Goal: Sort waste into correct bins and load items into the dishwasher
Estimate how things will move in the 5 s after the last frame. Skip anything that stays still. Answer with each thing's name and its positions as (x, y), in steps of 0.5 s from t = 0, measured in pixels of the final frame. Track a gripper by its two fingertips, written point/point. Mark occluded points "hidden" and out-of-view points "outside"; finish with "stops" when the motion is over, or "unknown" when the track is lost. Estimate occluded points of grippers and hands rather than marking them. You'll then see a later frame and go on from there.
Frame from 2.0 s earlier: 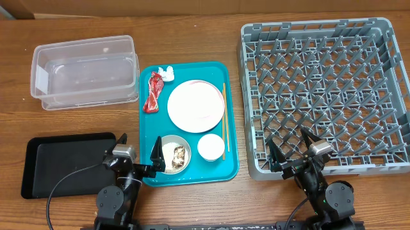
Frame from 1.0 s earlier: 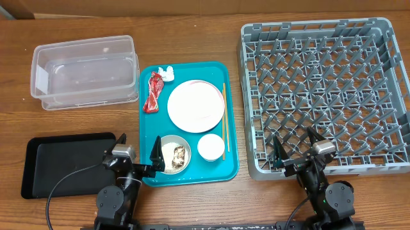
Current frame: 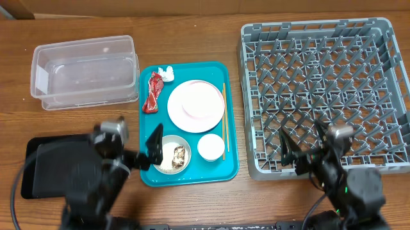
white cup: (211, 147) (211, 147) (212, 138) (215, 116) (218, 94) (224, 78) (231, 75) (234, 75) (233, 75) (259, 68) (302, 108)
robot's left gripper: (124, 119)/(160, 125) (159, 101)/(183, 102) (178, 139)/(201, 145) (201, 137)/(214, 142) (201, 112)/(202, 112) (216, 79)/(216, 79) (221, 78)/(221, 78) (222, 77)/(222, 77) (223, 76)/(223, 75) (220, 80)/(227, 71) (204, 75)/(217, 66)
robot's right gripper: (281, 130)/(313, 122) (252, 106)/(282, 100) (271, 87)/(299, 95) (273, 95)/(300, 106) (270, 97)/(294, 107) (233, 91)/(243, 85) (217, 101)/(228, 86) (231, 88)/(237, 74) (228, 90)/(231, 79) (252, 81)/(258, 76) (305, 118)/(323, 130)

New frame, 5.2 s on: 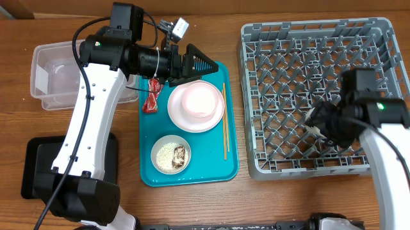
white cup: (318, 124) (312, 129) hidden hidden hidden (310, 131) stops
small pink bowl: (199, 100) (199, 100) (199, 100) (199, 100) (201, 100) (210, 83) (279, 73) (355, 65) (338, 68) (314, 74) (288, 80)
robot's left gripper: (202, 75)/(217, 67) (192, 83)/(213, 74) (148, 89)/(177, 79) (80, 90)/(119, 72) stops
robot's right gripper: (309, 121)/(328, 134) (295, 123)/(323, 142) (227, 94)/(254, 95) (205, 98)/(224, 104) (215, 105)/(216, 105) (226, 95)/(226, 95) (327, 80)/(327, 80) (366, 81)/(367, 81) (348, 80)/(348, 80) (317, 83)/(318, 83) (262, 78)/(280, 78)

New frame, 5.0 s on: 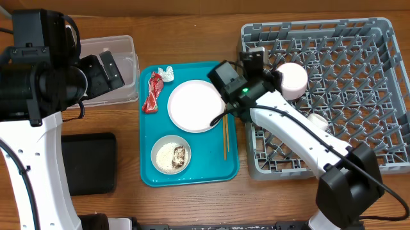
pink plate: (196, 106) (192, 110) (187, 114) (183, 118) (193, 94) (301, 46) (350, 66) (333, 68) (322, 62) (333, 60) (333, 60)
grey bowl with food scraps: (171, 154) (171, 157) (171, 160) stops
robot's right gripper: (262, 78)/(280, 78) (212, 112)/(226, 108) (203, 124)/(218, 129) (211, 129)/(211, 129) (225, 101)/(225, 101) (339, 68)/(339, 68) (380, 84)/(380, 84) (347, 81)/(347, 81) (313, 66)/(343, 78) (237, 102)/(256, 100) (213, 128)/(225, 124)

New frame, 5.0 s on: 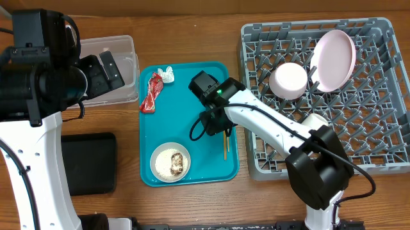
wooden chopstick: (224, 125) (224, 125) (224, 125) (215, 125) (213, 116) (219, 109) (238, 103) (253, 98) stops
wooden chopstick: (226, 117) (226, 117) (226, 117) (226, 117) (225, 112) stops
robot's right gripper: (213, 128)/(225, 124) (214, 133)/(225, 128) (214, 129)/(225, 124) (213, 128)/(221, 124) (217, 129)/(217, 129) (224, 91)/(225, 91) (263, 83)/(263, 83) (246, 91)/(265, 88) (210, 106)/(224, 100) (220, 111)/(231, 106) (222, 104)/(237, 97)

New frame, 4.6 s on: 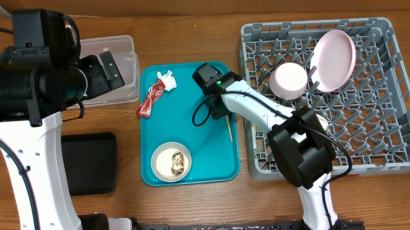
wooden chopstick: (225, 109) (225, 109) (224, 109) (223, 110) (222, 111) (220, 111) (218, 111) (216, 116) (212, 77) (247, 77) (268, 77)
robot's right gripper: (222, 109)/(235, 103) (223, 104)/(238, 98) (221, 110)/(234, 105) (222, 112)/(231, 108) (225, 114)/(237, 109) (211, 116)/(221, 112) (215, 112)/(225, 108) (219, 118)/(219, 117) (217, 80)/(217, 80) (269, 79)/(270, 79) (267, 79)/(267, 79)

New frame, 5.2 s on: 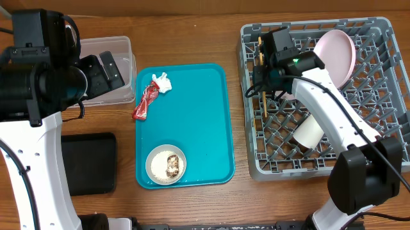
wooden chopstick: (263, 77) (255, 88) (253, 91) stops
robot's left gripper: (78, 91)/(118, 74) (78, 91)/(118, 74) (78, 91)/(118, 74) (78, 91)/(118, 74) (78, 91)/(118, 74) (78, 92)/(118, 74) (78, 92)/(118, 74) (78, 92)/(118, 74) (78, 92)/(118, 74) (78, 79)/(117, 61) (123, 81)/(160, 69)
robot's right gripper: (262, 82)/(263, 82) (249, 83)/(265, 82) (237, 70)/(269, 67) (251, 88)/(289, 78) (255, 87)/(294, 77) (256, 94)/(290, 83) (264, 135)/(294, 123) (271, 139)/(301, 128) stops

